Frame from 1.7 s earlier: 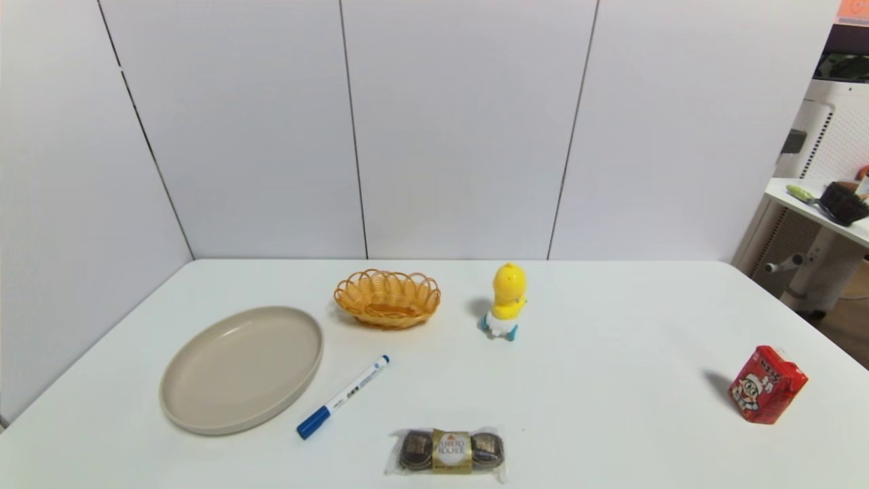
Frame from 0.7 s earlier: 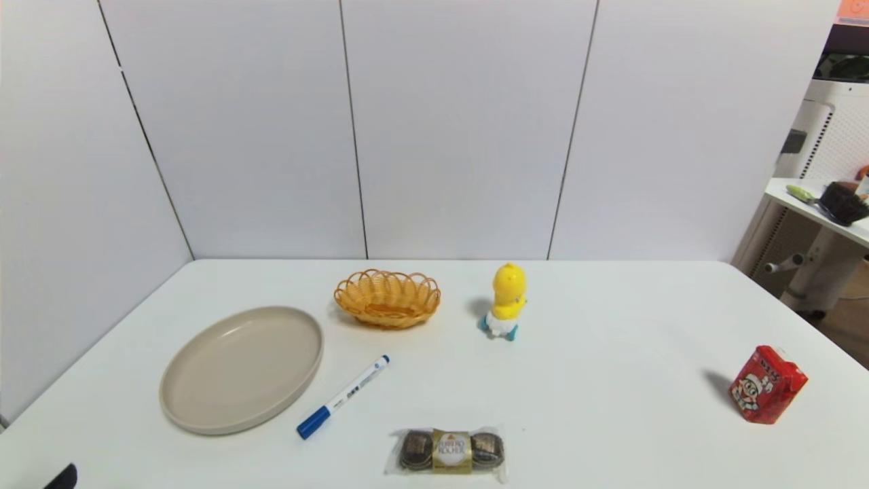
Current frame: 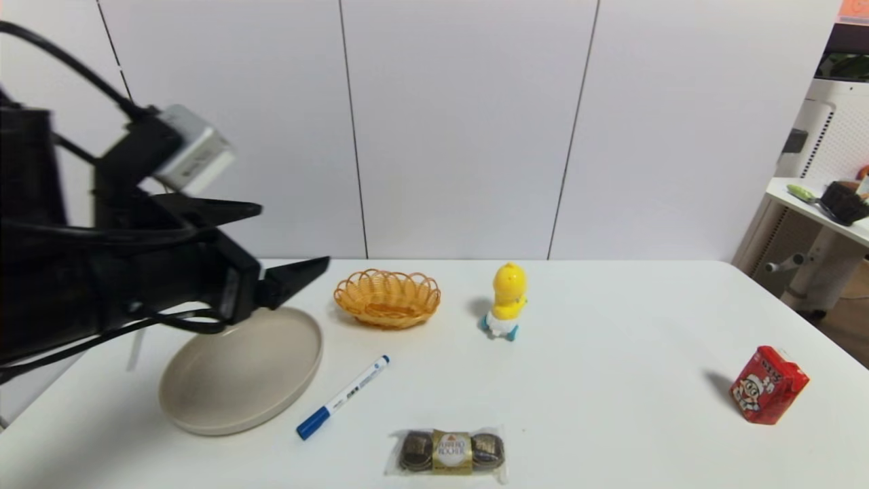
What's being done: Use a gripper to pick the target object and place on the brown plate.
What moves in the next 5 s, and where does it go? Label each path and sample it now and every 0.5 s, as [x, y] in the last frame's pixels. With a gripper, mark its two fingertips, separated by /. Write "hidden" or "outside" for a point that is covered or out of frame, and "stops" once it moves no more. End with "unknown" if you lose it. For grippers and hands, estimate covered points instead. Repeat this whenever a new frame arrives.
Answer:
yellow duck toy: [505, 302] [505, 302] [505, 302] [505, 302] [505, 302] [505, 302] [505, 302] [505, 302] [503, 301] [499, 295] [499, 280]
robot's left gripper: [260, 198]/[328, 248] [443, 236]/[501, 288] [478, 273]/[545, 309] [495, 281]/[560, 308] [483, 279]/[543, 298] [488, 268]/[546, 285] [492, 270]/[548, 285] [486, 265]/[539, 281] [489, 268]/[536, 282] [508, 269]/[521, 273] [511, 265]/[524, 269]

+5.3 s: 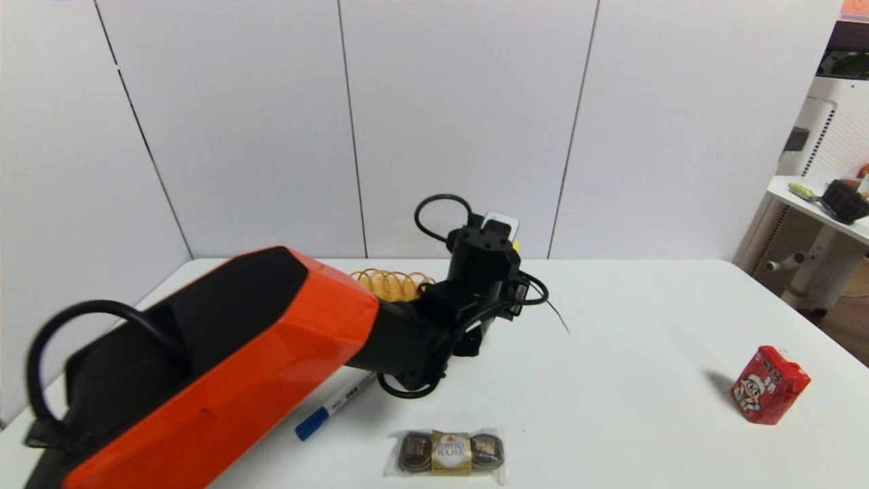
yellow duck toy: [500, 272] [362, 260] [305, 277] [269, 302] [260, 316] [265, 326] stops
robot's left gripper: [500, 254]/[513, 259] [365, 247]/[379, 253] [230, 295]/[247, 298] [248, 288]/[264, 290] [268, 302]/[282, 304] [254, 310]/[296, 316] [204, 319]/[267, 335] [87, 391]/[175, 416] outside outside outside

